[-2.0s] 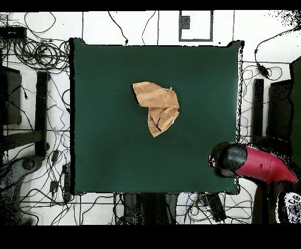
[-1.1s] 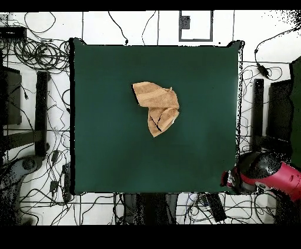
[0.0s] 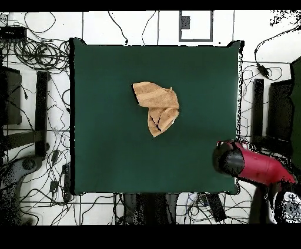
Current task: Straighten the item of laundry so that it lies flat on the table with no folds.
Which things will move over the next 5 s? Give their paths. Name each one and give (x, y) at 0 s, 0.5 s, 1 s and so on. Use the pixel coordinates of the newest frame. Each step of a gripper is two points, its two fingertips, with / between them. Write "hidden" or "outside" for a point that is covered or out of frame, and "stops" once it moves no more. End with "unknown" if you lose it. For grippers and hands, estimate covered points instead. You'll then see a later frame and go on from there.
gripper: (229, 142)/(239, 143) (208, 133)/(218, 136) (209, 139)/(218, 143) (209, 143)/(218, 147) (192, 142)/(201, 145) (180, 140)/(189, 144) (173, 141)/(181, 145) (168, 142)/(177, 147) (166, 144)/(174, 149) (172, 147)/(179, 152) (168, 150)/(175, 155)

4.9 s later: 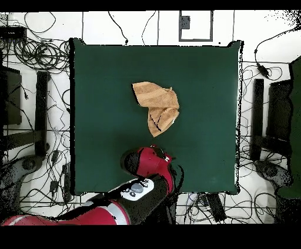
gripper: (168, 150)/(174, 155) (164, 150)/(170, 155) (169, 143)/(175, 150) (180, 139)/(186, 146) (180, 136)/(186, 143) (179, 132)/(185, 138) (173, 123)/(179, 129) (166, 121)/(172, 127) (164, 121)/(170, 127) (171, 120)/(177, 126) (181, 124)/(188, 129)

